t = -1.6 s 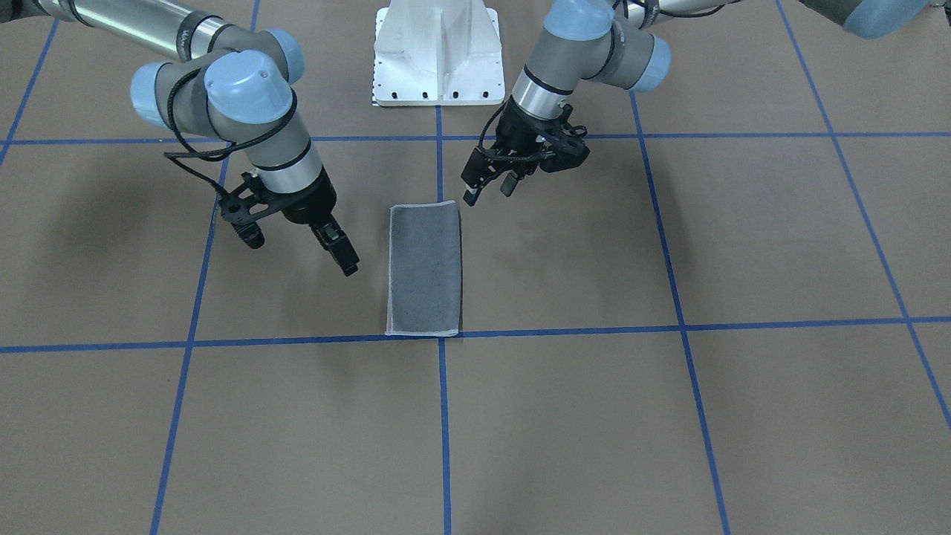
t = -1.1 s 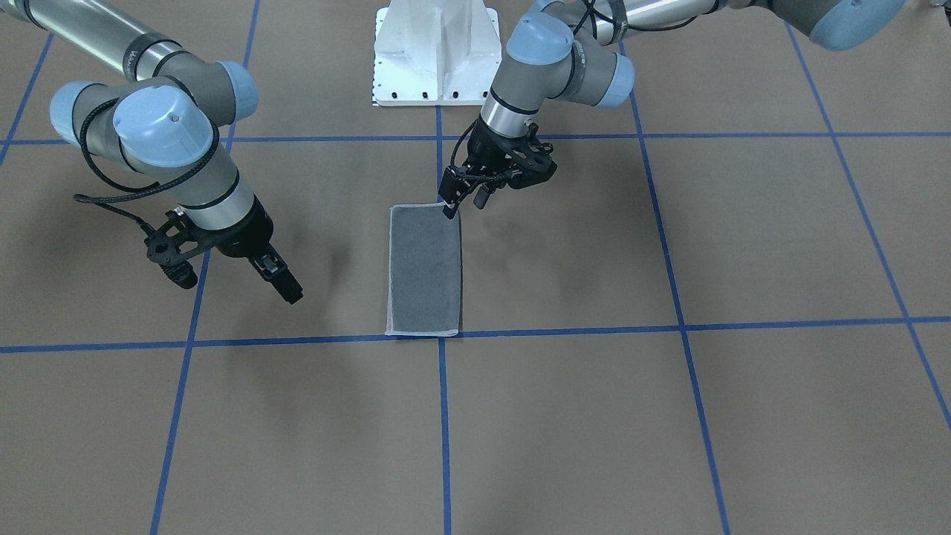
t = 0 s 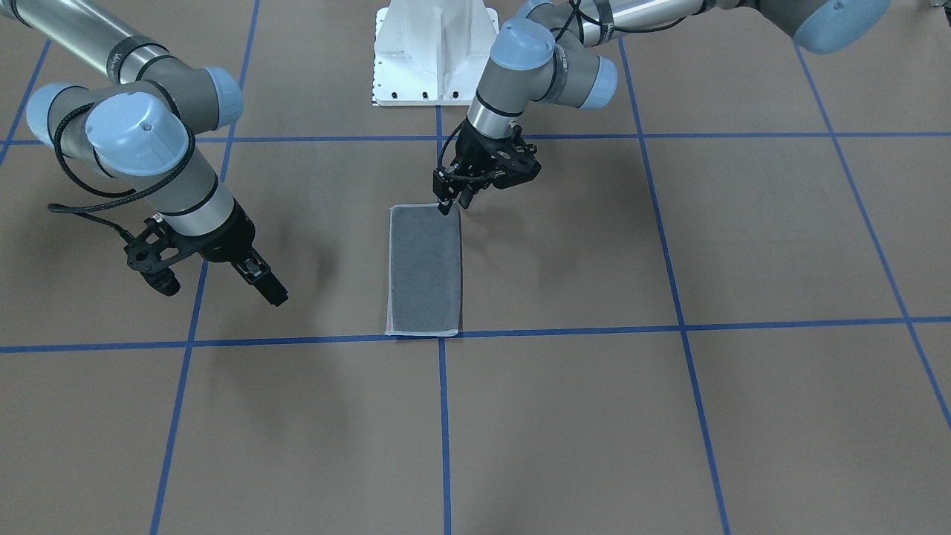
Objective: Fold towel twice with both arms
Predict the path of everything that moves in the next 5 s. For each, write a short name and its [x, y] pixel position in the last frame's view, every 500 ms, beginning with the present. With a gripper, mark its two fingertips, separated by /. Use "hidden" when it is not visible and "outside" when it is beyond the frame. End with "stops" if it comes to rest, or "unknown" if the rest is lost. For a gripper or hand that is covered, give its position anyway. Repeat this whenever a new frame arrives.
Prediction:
grey folded towel: [425, 269] [425, 269] [425, 269] [425, 269] [425, 269] [425, 269] [425, 273] [424, 289] [424, 306] [422, 315] [421, 323]
robot's left gripper: [461, 207]/[442, 213] [458, 209]/[442, 214] [458, 208]/[442, 213] [460, 208]/[444, 213] [452, 210]/[448, 211] [447, 207]/[447, 208] [436, 214]/[436, 214] [432, 246]/[431, 247] [422, 279]/[422, 279] [410, 307]/[409, 307] [406, 322]/[406, 322]
robot's right gripper: [282, 301]/[252, 266] [281, 300]/[252, 266] [282, 300]/[252, 266] [283, 300]/[253, 265] [283, 300]/[253, 265] [283, 300]/[253, 265] [281, 301]/[252, 266] [265, 301]/[236, 266] [247, 301]/[217, 266] stops

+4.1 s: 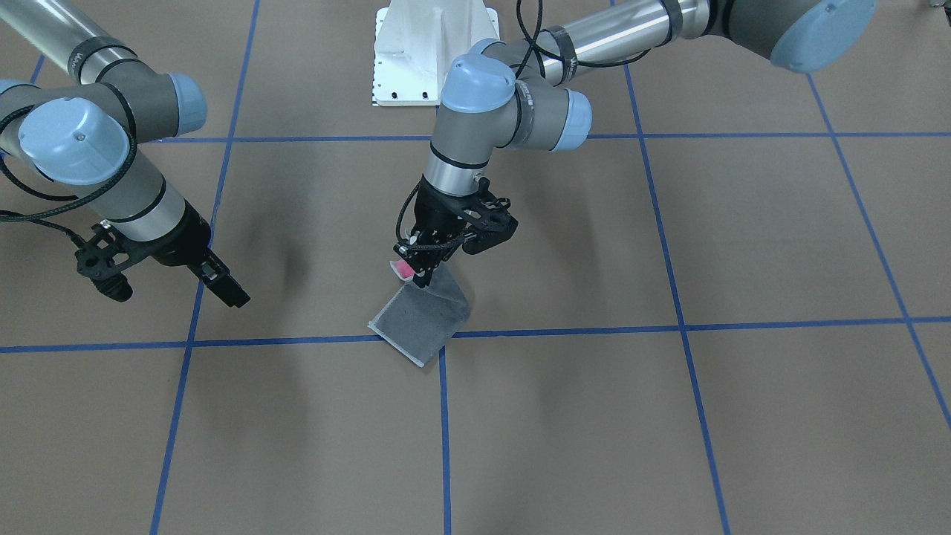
grey folded towel: [423, 309] [422, 317] [421, 324] stops
robot's left gripper: [419, 285]/[419, 286] [408, 311]/[407, 311] [407, 323]/[406, 324] [408, 332]/[408, 332] [407, 343]/[406, 344] [411, 353]/[410, 354] [432, 350]/[395, 370] [437, 350]/[394, 373] [440, 347]/[398, 369] [442, 343]/[401, 365] [433, 333]/[392, 354]

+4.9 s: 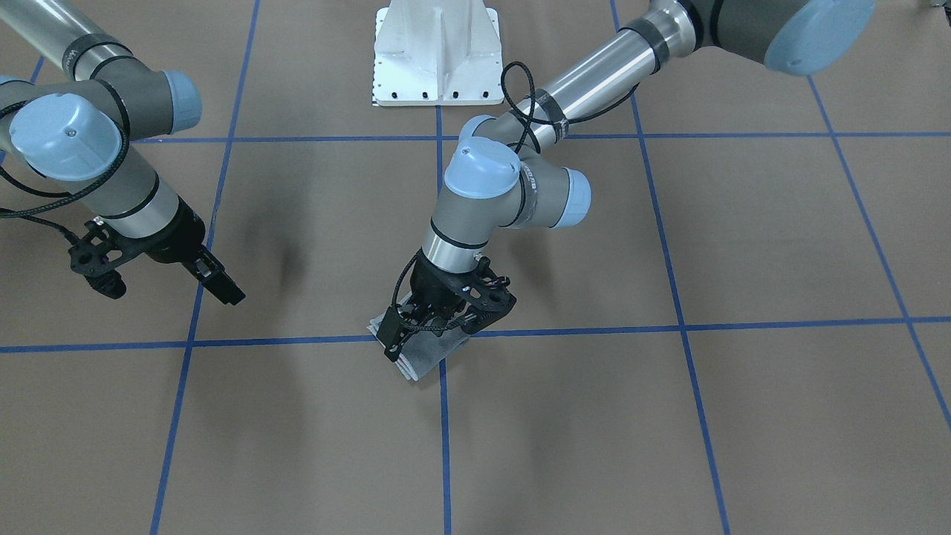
robot's left gripper: [433, 335]/[391, 357] [436, 319]/[396, 339] [436, 323]/[395, 343] [448, 337]/[407, 359] [456, 340]/[416, 364] [461, 342]/[422, 366] [466, 344]/[427, 369] [466, 345]/[428, 369] [459, 332]/[417, 356] [576, 257]/[532, 271] [761, 199]/[706, 198]
robot's right gripper: [240, 298]/[211, 263] [238, 297]/[209, 262] [239, 297]/[210, 262] [239, 297]/[210, 262] [239, 297]/[210, 262] [239, 296]/[210, 260] [238, 294]/[209, 259] [239, 294]/[210, 259] [228, 298]/[200, 262] [182, 307]/[152, 271] [70, 290]/[20, 276]

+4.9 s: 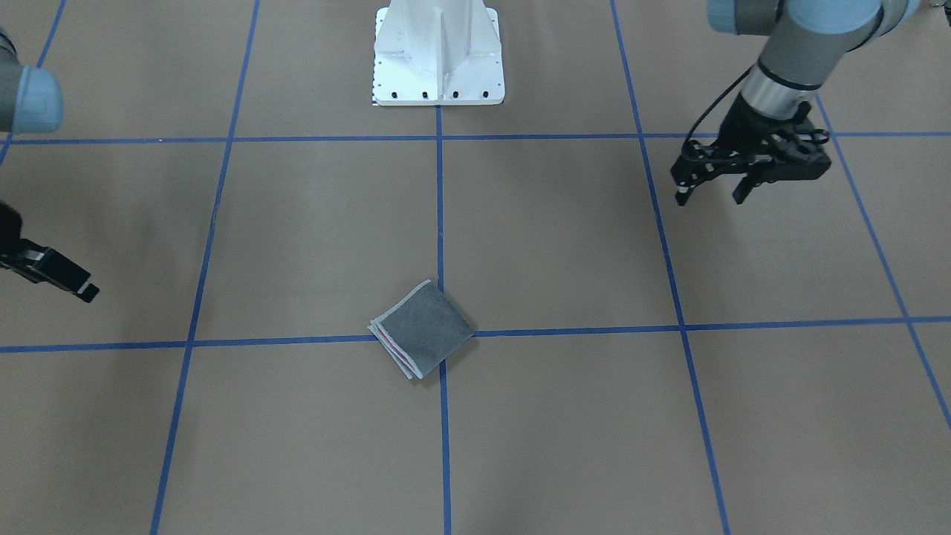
robot's left gripper: [735, 202]/[682, 203] [873, 182]/[814, 174] outside/[902, 157] outside/[920, 145] outside/[919, 140] outside/[920, 141] outside/[920, 146] stops
robot's right gripper: [93, 294]/[45, 277] outside outside outside outside outside outside outside outside stops

